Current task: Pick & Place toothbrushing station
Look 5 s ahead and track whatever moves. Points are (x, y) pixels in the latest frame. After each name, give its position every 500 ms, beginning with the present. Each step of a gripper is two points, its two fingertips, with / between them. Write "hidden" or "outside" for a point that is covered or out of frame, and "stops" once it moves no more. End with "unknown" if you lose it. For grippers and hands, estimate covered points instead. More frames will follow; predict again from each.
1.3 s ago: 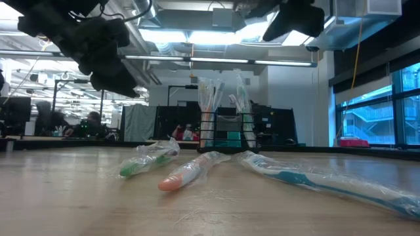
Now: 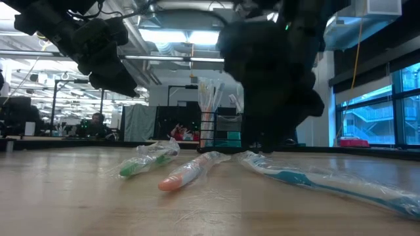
blue and white wrapped toothbrush: (328, 181) (326, 174) (324, 166) (320, 152) (305, 107) (290, 62) (292, 90) (262, 83) (253, 69) (249, 80) (247, 98)
robot's right gripper: (250, 141)/(266, 149) (247, 164)/(264, 168) (262, 170)/(267, 170) (259, 149)/(260, 149) (246, 86)/(247, 87) (250, 40)/(251, 40) (267, 67)/(267, 67) (246, 53)/(247, 54) (250, 33)/(250, 34) (247, 49)/(247, 50) (243, 68)/(243, 68)

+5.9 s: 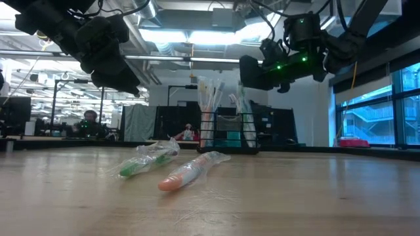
robot's left gripper: (137, 92)/(138, 85) (137, 92)/(138, 85) (136, 93)/(137, 86) (136, 93)/(137, 86) (136, 93)/(137, 86) (137, 93)/(139, 86) (135, 99)/(136, 94) (140, 110)/(145, 100) (151, 115)/(157, 102) (147, 114)/(153, 99) (135, 150)/(147, 139)
robot's right gripper: (240, 85)/(241, 85) (241, 85)/(245, 86) (240, 76)/(249, 79) (240, 82)/(251, 85) (243, 66)/(256, 73) (247, 56)/(255, 61) (249, 60)/(250, 60) (271, 75)/(271, 75) (290, 79)/(290, 79) stops

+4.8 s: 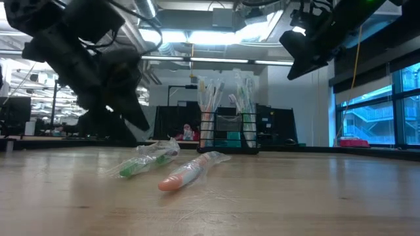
gray and white wrapped toothbrush: (156, 149) (152, 150) (145, 152) (132, 154) (145, 131) (166, 102) (183, 77) (190, 58) (190, 35) (205, 59) (210, 76)
robot's left gripper: (136, 141)/(146, 128) (138, 155)/(151, 147) (140, 156)/(149, 151) (146, 153)/(146, 153) (152, 140)/(152, 140) (171, 93)/(171, 93) (185, 57)/(185, 57) (185, 39)/(185, 39) (183, 17)/(183, 17) (204, 38)/(204, 38) (208, 56)/(208, 56)
robot's right gripper: (289, 78)/(290, 78) (289, 78)/(290, 78) (289, 78)/(289, 78) (289, 78)/(289, 78) (289, 78)/(289, 78) (289, 78)/(289, 78) (288, 78)/(289, 78) (287, 77)/(288, 77) (287, 77)/(287, 77) (282, 73)/(282, 73) (281, 76)/(282, 76)

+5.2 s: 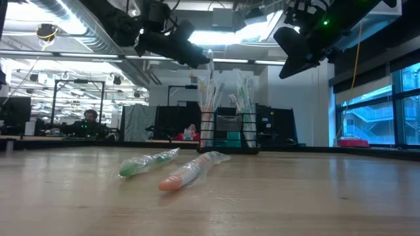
gray and white wrapped toothbrush: (210, 82) (209, 92) (207, 103) (207, 109) (207, 109) (207, 109) (207, 112) stops
robot's left gripper: (210, 60)/(210, 60) (214, 77)/(214, 77) (211, 92)/(211, 92) (211, 97)/(211, 97) (208, 97)/(209, 98) (203, 88)/(206, 92) (204, 92)/(207, 96) (197, 89)/(201, 95) (198, 80)/(202, 87) (185, 61)/(191, 67) (166, 64)/(172, 65)

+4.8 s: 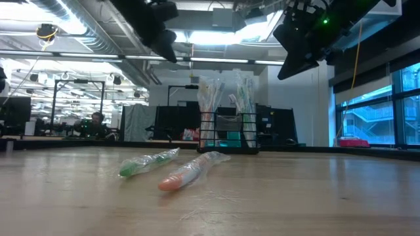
green and white wrapped toothbrush: (148, 163) (148, 163) (148, 163) (148, 163) (148, 163) (144, 163) (113, 159) (117, 152) (149, 118) (172, 84) (181, 84)
robot's left gripper: (171, 57)/(177, 61) (168, 65)/(175, 62) (155, 81)/(165, 72) (158, 112)/(172, 103) (159, 140)/(172, 133) (161, 158)/(175, 152) (162, 162)/(169, 160) (166, 158)/(166, 158) (183, 113)/(183, 113) (196, 65)/(196, 65) (203, 55)/(203, 55)

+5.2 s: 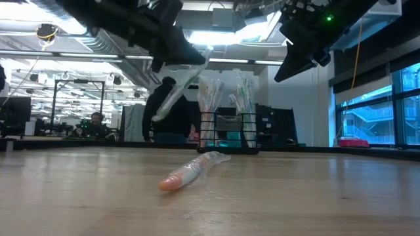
green and white wrapped toothbrush: (182, 86) (188, 72) (196, 62) (205, 71) (210, 84) (209, 95) (208, 105) (207, 112) stops
robot's left gripper: (203, 62)/(203, 62) (198, 46)/(198, 46) (199, 32)/(199, 32) (208, 43)/(208, 43) (211, 57)/(211, 57) (213, 70)/(213, 70) (211, 87)/(211, 86) (211, 94)/(211, 94) (209, 99)/(210, 98) (206, 98)/(213, 96) (209, 95)/(216, 91)

